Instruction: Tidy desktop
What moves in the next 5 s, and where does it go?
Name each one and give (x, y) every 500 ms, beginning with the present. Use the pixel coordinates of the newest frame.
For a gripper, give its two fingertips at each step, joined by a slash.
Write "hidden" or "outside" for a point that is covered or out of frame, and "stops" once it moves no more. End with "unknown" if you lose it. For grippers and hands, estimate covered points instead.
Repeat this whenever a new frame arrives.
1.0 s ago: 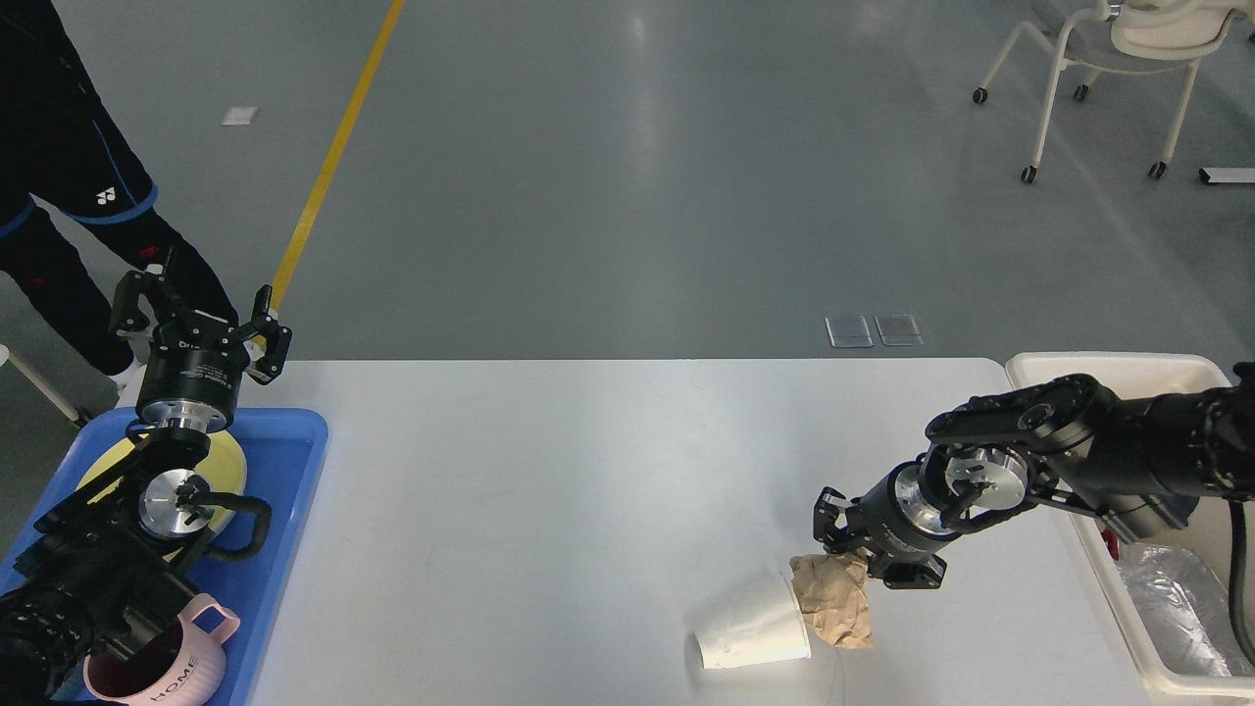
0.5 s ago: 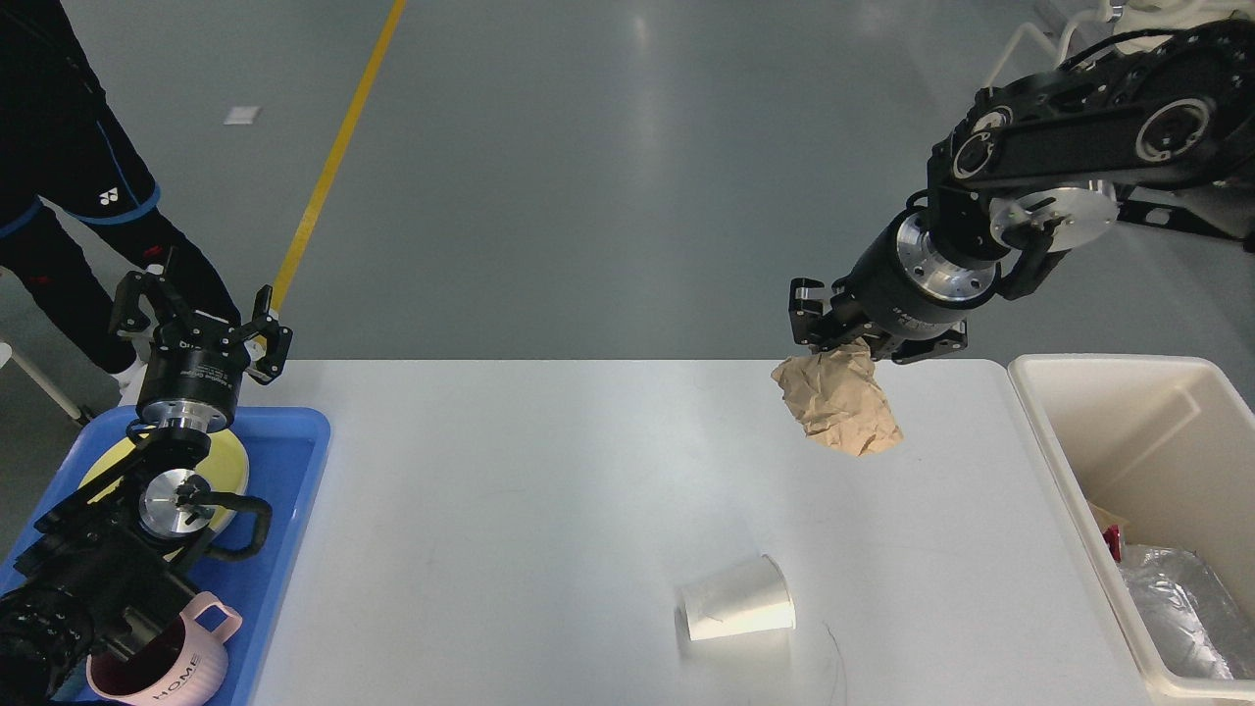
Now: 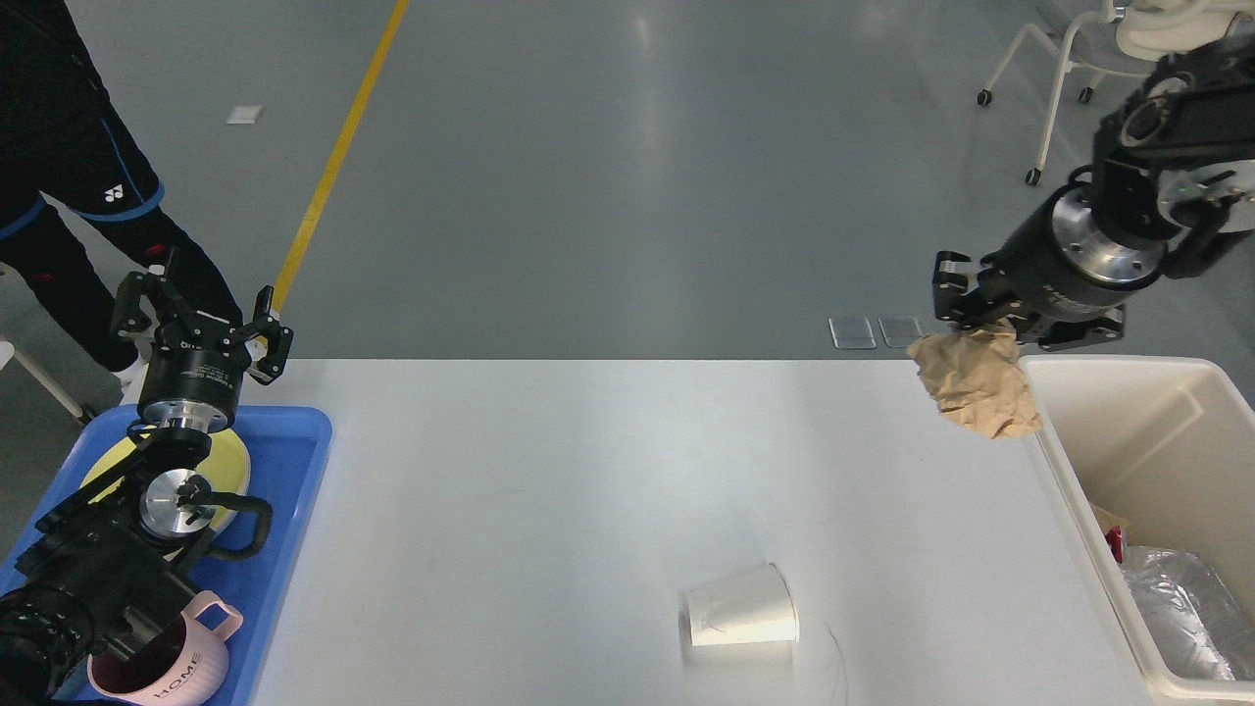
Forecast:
crumpled brown paper: (977, 380) (1190, 474) (1215, 509) (1170, 521) hidden hidden hidden hidden hidden hidden hidden
robot's right gripper: (998, 342)/(998, 342) (1241, 449)/(1241, 449) (1250, 451)/outside (1216, 446)/outside (1112, 327)/(1169, 389) (877, 262)/(966, 283) (770, 328)/(879, 341) (874, 462)/(964, 514) (743, 609)/(798, 691) (709, 554)/(738, 636) (713, 604)/(713, 604)

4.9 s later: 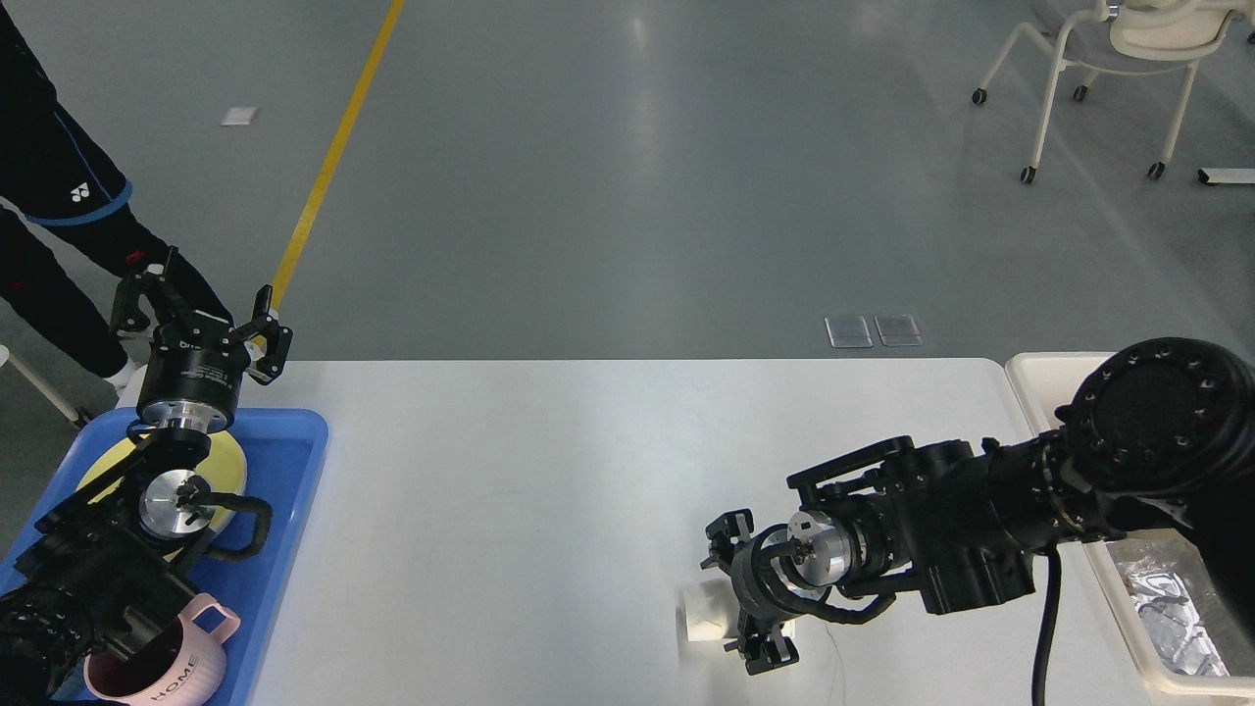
white paper cup: (739, 608) (733, 594) (842, 505) (950, 415) (1066, 365) (1190, 452) (1166, 534) hidden hidden hidden hidden
robot's right gripper: (712, 602)/(712, 603) (716, 597)/(716, 597) (767, 461)/(767, 461) (847, 361)/(847, 361) (1109, 406)/(1109, 406) (1214, 467)/(1249, 488) (1180, 466)/outside (1174, 444)/(1253, 501) (1082, 162)/(1073, 246) (968, 129)/(903, 193) (960, 196)/(897, 250)

